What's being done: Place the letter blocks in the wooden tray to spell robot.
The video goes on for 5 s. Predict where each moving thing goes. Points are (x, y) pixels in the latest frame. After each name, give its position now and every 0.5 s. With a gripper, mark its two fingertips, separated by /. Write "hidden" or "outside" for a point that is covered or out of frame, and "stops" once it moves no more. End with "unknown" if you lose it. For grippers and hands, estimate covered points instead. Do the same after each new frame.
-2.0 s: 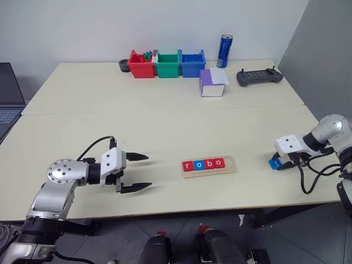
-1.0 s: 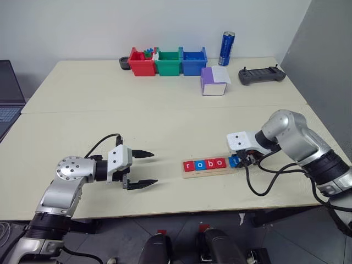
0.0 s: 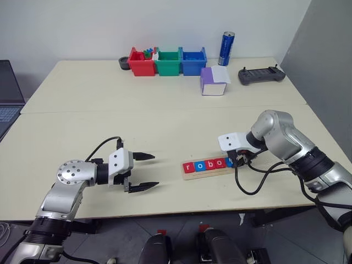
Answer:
blue letter t block: (230, 162) (227, 161) (226, 162) (226, 162) (227, 162) (225, 162) (225, 161) (224, 161) (224, 161) (222, 162) (222, 162)
red letter r block: (189, 168) (188, 169) (188, 169) (188, 169) (187, 169) (185, 169) (185, 170) (185, 172) (185, 172) (183, 172) (183, 173)
blue letter o block: (200, 166) (198, 167) (198, 167) (198, 167) (197, 167) (196, 167) (195, 168) (195, 169) (195, 169) (193, 169) (193, 170)
red letter b block: (210, 164) (208, 165) (208, 165) (208, 165) (207, 165) (206, 166) (206, 166) (205, 166) (205, 166) (203, 167) (202, 167)
red letter o block: (220, 163) (218, 163) (217, 163) (217, 163) (217, 164) (215, 164) (215, 164) (215, 163) (215, 163) (212, 164) (212, 164)
right gripper: (227, 157)/(232, 167) (224, 156)/(228, 167) (223, 157)/(228, 168) (224, 157)/(228, 168) (224, 156)/(228, 168) (225, 155)/(227, 167) (229, 151)/(231, 164) (234, 147)/(234, 161) (230, 156)/(233, 158) (227, 159)/(229, 161) (226, 159)/(228, 161)

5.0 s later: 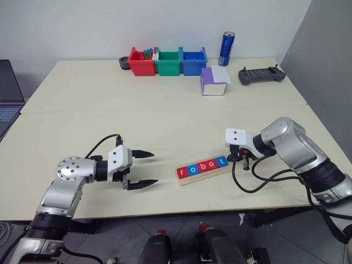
wooden tray: (203, 170) (203, 170) (203, 170) (203, 170) (203, 170) (203, 170) (201, 165) (204, 163) (206, 163) (204, 161) (203, 160)
red letter r block: (183, 173) (183, 173) (183, 173) (183, 173) (183, 173) (182, 172) (180, 164) (183, 160) (184, 161) (183, 159) (182, 157)
blue letter o block: (193, 170) (193, 170) (193, 170) (193, 170) (193, 170) (193, 170) (190, 163) (193, 160) (195, 160) (193, 159) (192, 157)
red letter b block: (202, 167) (202, 167) (202, 167) (202, 167) (202, 167) (202, 167) (200, 163) (204, 160) (205, 160) (204, 158) (202, 157)
red letter o block: (212, 164) (212, 164) (212, 164) (212, 164) (212, 164) (212, 164) (210, 162) (214, 160) (215, 159) (213, 158) (212, 157)
right gripper: (226, 159)/(228, 161) (219, 156)/(224, 168) (209, 152)/(217, 177) (198, 156)/(205, 180) (186, 160)/(194, 183) (184, 161)/(190, 183) (183, 156)/(185, 176) (187, 153)/(188, 172) (187, 154)/(190, 173) (186, 152)/(189, 171) (186, 150)/(187, 169)

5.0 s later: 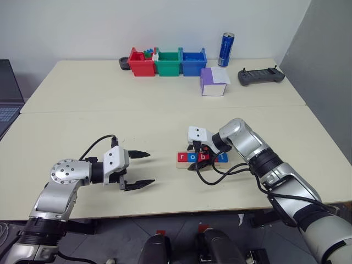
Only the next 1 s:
right gripper: (186, 150)/(187, 169) (208, 130)/(209, 153) (270, 143)/(268, 166)

